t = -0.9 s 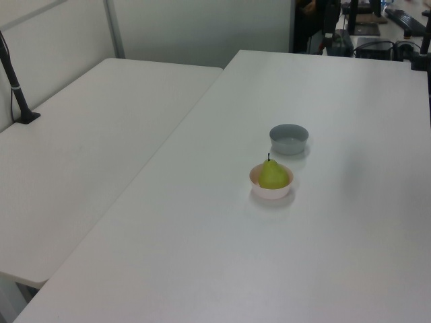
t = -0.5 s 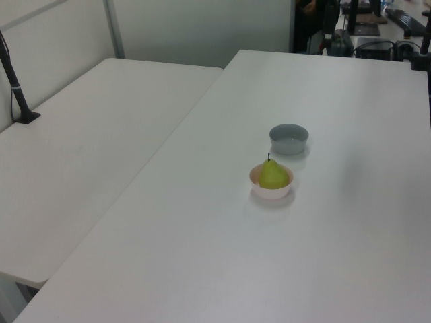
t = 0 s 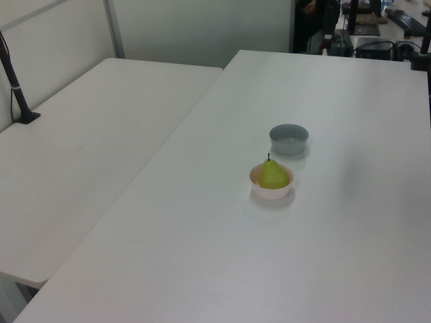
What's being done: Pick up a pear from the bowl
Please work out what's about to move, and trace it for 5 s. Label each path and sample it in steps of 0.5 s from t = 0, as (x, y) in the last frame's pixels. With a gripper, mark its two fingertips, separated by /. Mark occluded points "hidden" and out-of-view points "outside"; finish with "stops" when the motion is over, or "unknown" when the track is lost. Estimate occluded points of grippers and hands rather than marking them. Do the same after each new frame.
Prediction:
green pear: (273, 175) (273, 175) (273, 175) (273, 175) (273, 175) (273, 175) (272, 174) (277, 153) (293, 111) (312, 78) (324, 52)
gripper: (330, 38)/(327, 48) (319, 51)/(328, 63) (297, 91)/(300, 106) (276, 128)/(277, 145) (276, 150)/(277, 168) (274, 160)/(275, 178) (273, 167)/(273, 178) (276, 147)/(276, 158) (293, 105)/(292, 115) (315, 70)/(313, 78) (326, 45)/(327, 51)

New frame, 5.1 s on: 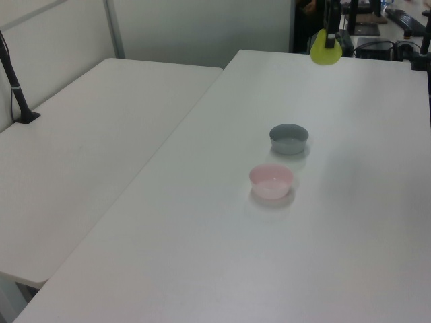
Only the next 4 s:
green pear: (326, 48) (318, 46) (306, 62) (300, 84) (300, 97) (300, 101) stops
gripper: (327, 43)/(329, 49) (327, 31)/(326, 37) (306, 58)/(305, 64) (305, 78)/(302, 85) (303, 91)/(301, 98) (305, 90)/(301, 102) (309, 69)/(304, 81) (333, 35)/(326, 46) (335, 32)/(323, 42)

